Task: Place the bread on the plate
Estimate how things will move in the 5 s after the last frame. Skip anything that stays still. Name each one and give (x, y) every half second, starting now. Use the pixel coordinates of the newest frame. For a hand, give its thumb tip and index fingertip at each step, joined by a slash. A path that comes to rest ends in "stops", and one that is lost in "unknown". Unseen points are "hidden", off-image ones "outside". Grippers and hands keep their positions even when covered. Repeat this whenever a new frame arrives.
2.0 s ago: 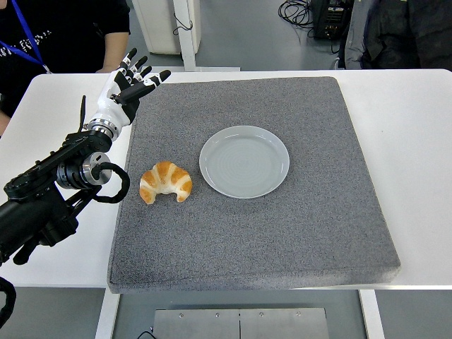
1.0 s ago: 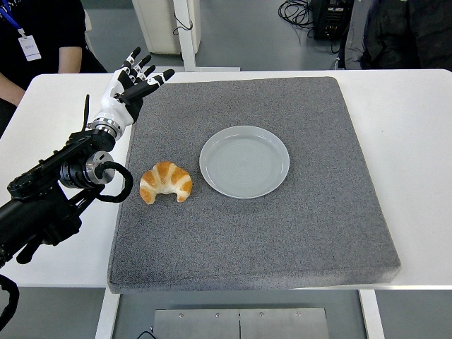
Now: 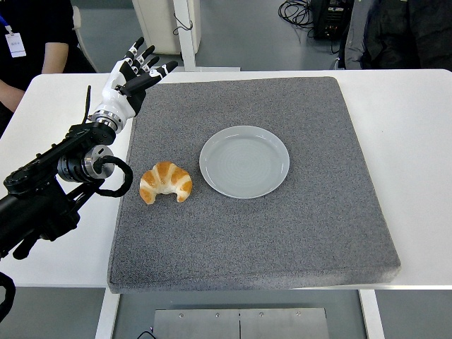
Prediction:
black and white robot hand: (177, 63)/(143, 38) (186, 73)/(157, 34) (195, 115)/(182, 58) (184, 151)/(189, 87) (171, 170)/(187, 105) (165, 194)/(185, 131) (170, 196)/(187, 135) (173, 201)/(191, 142) (174, 198)/(190, 144) (174, 193)/(189, 158) (174, 186)/(188, 161)

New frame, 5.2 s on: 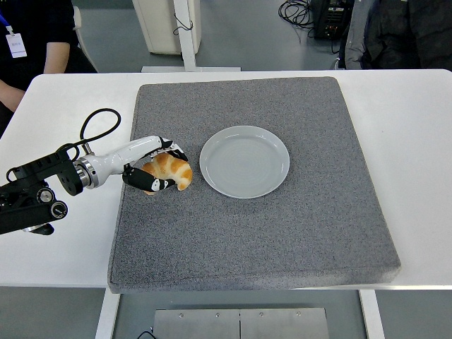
croissant: (167, 172) (155, 130) (132, 63) (161, 48) (234, 72) (268, 115) (258, 140) (248, 151) (237, 156) (234, 155) (234, 154)
black and white robot hand: (174, 182)/(188, 160) (163, 139)/(176, 116) (143, 74)/(155, 49) (172, 61)/(185, 35) (243, 84)/(259, 61) (275, 127)/(294, 107) (264, 152)/(282, 133) (254, 162)/(271, 144) (243, 167)/(260, 149) (240, 166)/(256, 148) (240, 164)/(256, 143)

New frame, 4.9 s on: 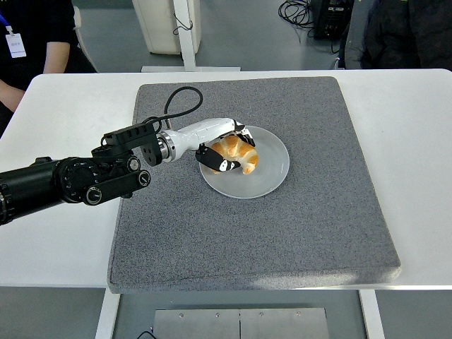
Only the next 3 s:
black and white robot hand: (240, 164)/(255, 145) (241, 162)/(258, 134) (239, 169)/(259, 122) (241, 109)/(246, 48) (206, 53)/(190, 0) (170, 35)/(139, 2) (157, 40)/(122, 6)

